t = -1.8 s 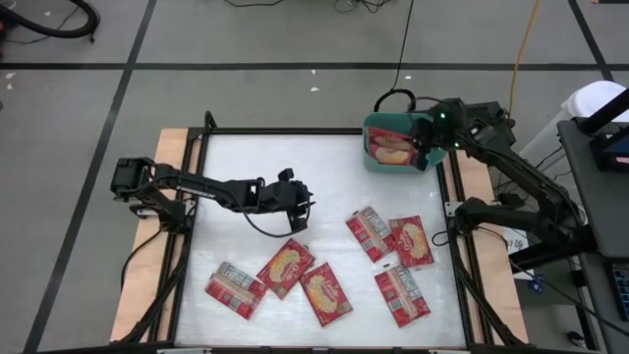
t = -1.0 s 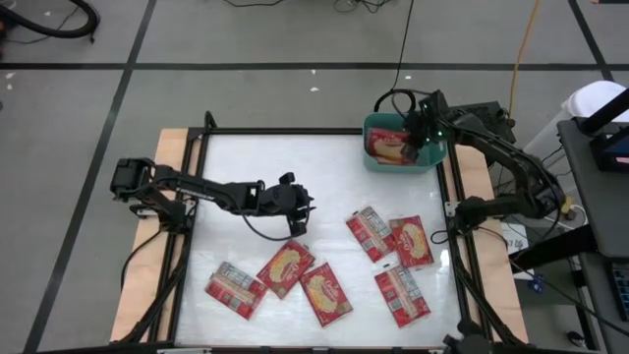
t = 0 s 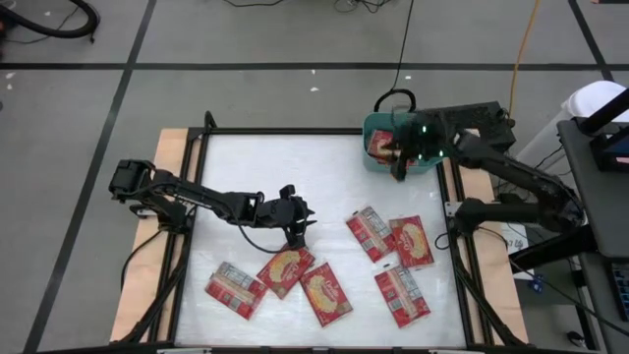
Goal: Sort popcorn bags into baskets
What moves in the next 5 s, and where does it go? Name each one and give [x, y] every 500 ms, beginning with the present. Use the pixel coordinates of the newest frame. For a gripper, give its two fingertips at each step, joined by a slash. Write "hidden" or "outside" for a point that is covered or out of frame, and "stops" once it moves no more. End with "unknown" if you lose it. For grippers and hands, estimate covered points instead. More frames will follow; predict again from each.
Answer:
red popcorn bag: [371, 234] [371, 234] [371, 234] [371, 234] [369, 234] [367, 232] [363, 227] [360, 223] [356, 222] [354, 219] [341, 205]
robot's left gripper: [314, 213]/[316, 221] [315, 219]/[317, 227] [320, 228]/[321, 236] [318, 237]/[320, 246] [321, 230]/[322, 238] [325, 224]/[327, 233] [335, 233]/[336, 249] [346, 223]/[347, 240] [348, 217]/[348, 232] [345, 220]/[345, 221] [330, 210]/[330, 211]
robot's right gripper: [377, 156]/[380, 148] [369, 208]/[370, 199] [379, 252]/[377, 243] [376, 259]/[375, 249] [374, 253]/[374, 248] [368, 250]/[368, 250] [365, 235]/[365, 235] [363, 226]/[363, 226] [360, 219]/[360, 219] [359, 214]/[359, 214] [361, 201]/[363, 194]

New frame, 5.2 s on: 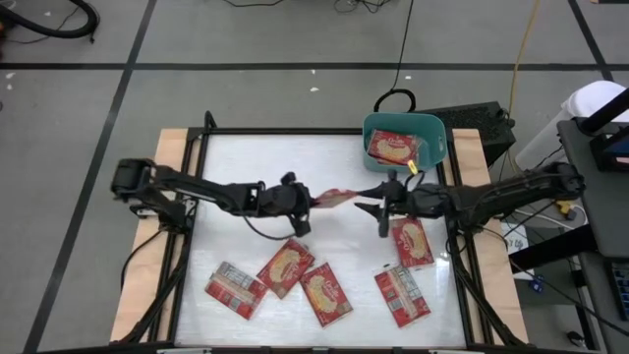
red popcorn bag: [332, 199] [320, 204] [318, 207] [321, 207] [332, 207] [344, 207] [343, 210] [337, 211] [334, 213] [337, 214] [340, 212]
robot's left gripper: [318, 201]/[318, 203] [304, 206]/[304, 207] [306, 209]/[306, 210] [308, 206]/[309, 210] [300, 201]/[305, 214] [312, 206]/[315, 216] [317, 207]/[319, 218] [318, 212]/[318, 213] [315, 215]/[315, 216] [321, 216]/[322, 219] [320, 217]/[321, 219]
robot's right gripper: [355, 203]/[358, 194] [331, 210]/[334, 196] [320, 208]/[322, 196] [322, 206]/[322, 205] [344, 203]/[344, 202] [359, 204]/[359, 203] [355, 206]/[355, 205] [348, 207]/[348, 206] [358, 210]/[358, 203] [353, 215]/[354, 207] [346, 216]/[346, 209]

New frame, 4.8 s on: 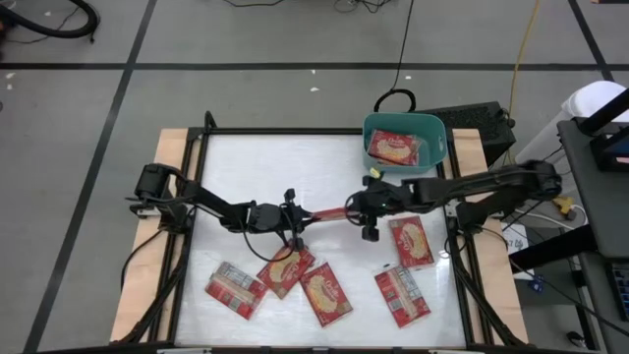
red popcorn bag: [339, 213] [341, 210] [342, 206] [344, 203] [373, 161] [389, 138] [392, 137] [393, 142] [395, 147] [393, 143] [392, 141]
robot's left gripper: [321, 217]/[321, 219] [321, 216]/[321, 218] [321, 217]/[321, 219] [319, 208]/[320, 214] [313, 199]/[319, 211] [315, 206]/[318, 215] [315, 206]/[318, 215] stops
robot's right gripper: [347, 216]/[348, 208] [345, 211]/[345, 201] [342, 216]/[342, 209] [353, 200]/[353, 199] [382, 160]/[382, 159] [402, 134]/[402, 134] [398, 144]/[398, 143] [395, 136]/[399, 129] [395, 142]/[398, 137] [390, 138]/[391, 137] [387, 134]/[388, 132]

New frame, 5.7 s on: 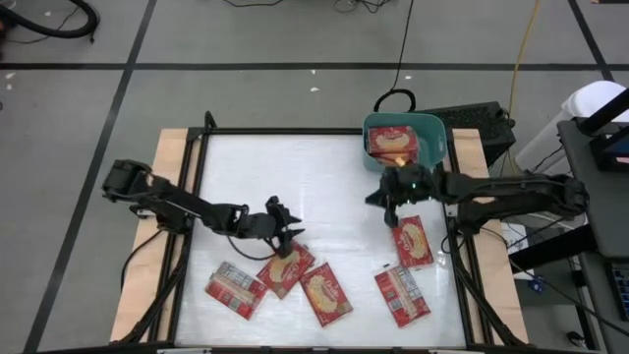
red popcorn bag: [285, 267] [285, 267] [285, 267] [287, 263] [291, 240] [295, 221] [300, 222] [305, 223] [310, 223] [314, 220] [319, 216]
robot's left gripper: [302, 222]/[304, 231] [293, 227]/[296, 246] [296, 236]/[298, 250] [298, 244]/[298, 245] [291, 204]/[291, 205] [290, 197]/[290, 197] [292, 201]/[292, 201] [296, 207]/[296, 208] [291, 193]/[294, 204] [306, 203]/[309, 219] [314, 211]/[314, 213]
robot's right gripper: [364, 201]/[365, 199] [360, 224]/[359, 222] [360, 227]/[360, 225] [360, 226]/[360, 224] [357, 215]/[357, 213] [344, 218]/[345, 214] [306, 233]/[308, 220] [304, 226]/[304, 223] [321, 218]/[321, 217] [329, 221]/[329, 220] [329, 213]/[328, 211]

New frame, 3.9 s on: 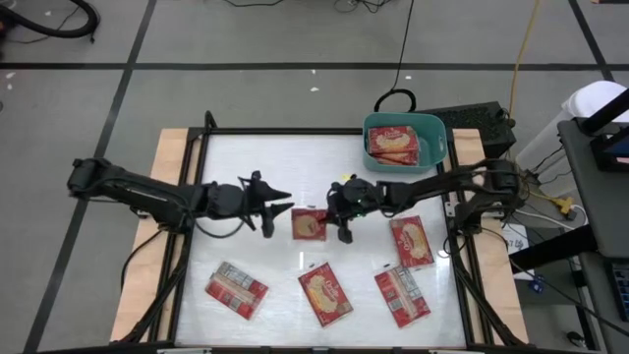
red popcorn bag: [309, 224] [314, 220] [318, 217] [318, 205] [315, 191] [318, 194] [330, 200] [342, 205] [362, 209] [374, 175] [374, 184]
robot's left gripper: [292, 195]/[294, 203] [303, 200]/[306, 217] [313, 211]/[314, 217] [310, 199]/[310, 200] [304, 188]/[304, 188] [304, 192]/[304, 193] [315, 199]/[315, 199] [316, 193]/[318, 204] [317, 203]/[319, 214] [317, 207]/[319, 215] [333, 189]/[337, 205]
robot's right gripper: [317, 220]/[317, 219] [329, 221]/[328, 220] [329, 216]/[329, 214] [335, 207]/[336, 202] [341, 212]/[342, 202] [344, 203]/[345, 192] [344, 202]/[344, 201] [360, 205]/[360, 205] [377, 207]/[378, 206] [392, 175]/[392, 174] [396, 183]/[396, 182]

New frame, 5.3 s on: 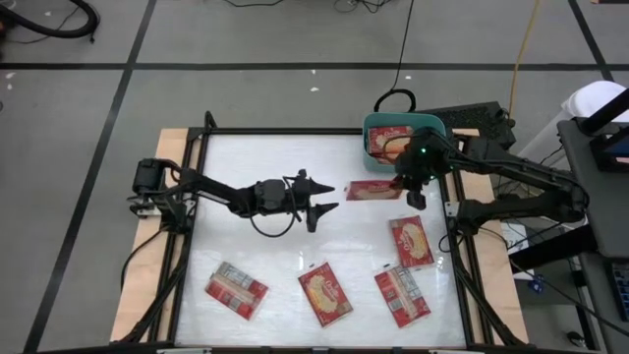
red popcorn bag: [374, 190] [365, 196] [361, 197] [358, 194] [356, 188] [357, 182] [358, 179] [372, 162] [388, 142] [394, 132] [393, 133]
robot's left gripper: [335, 190]/[339, 205] [338, 199]/[339, 205] [338, 199]/[339, 206] [338, 199]/[339, 204] [337, 195]/[337, 195] [339, 191]/[339, 191] [339, 189]/[340, 190] [337, 184]/[340, 192] [336, 189]/[340, 200] [336, 193]/[339, 202] [337, 198]/[340, 207]
robot's right gripper: [390, 186]/[390, 185] [378, 194]/[378, 193] [377, 194]/[377, 193] [375, 192]/[375, 191] [379, 185]/[379, 179] [377, 175]/[378, 165] [376, 176]/[376, 173] [388, 167]/[388, 166] [410, 133]/[411, 133] [407, 133]/[407, 132] [406, 127]/[409, 122]

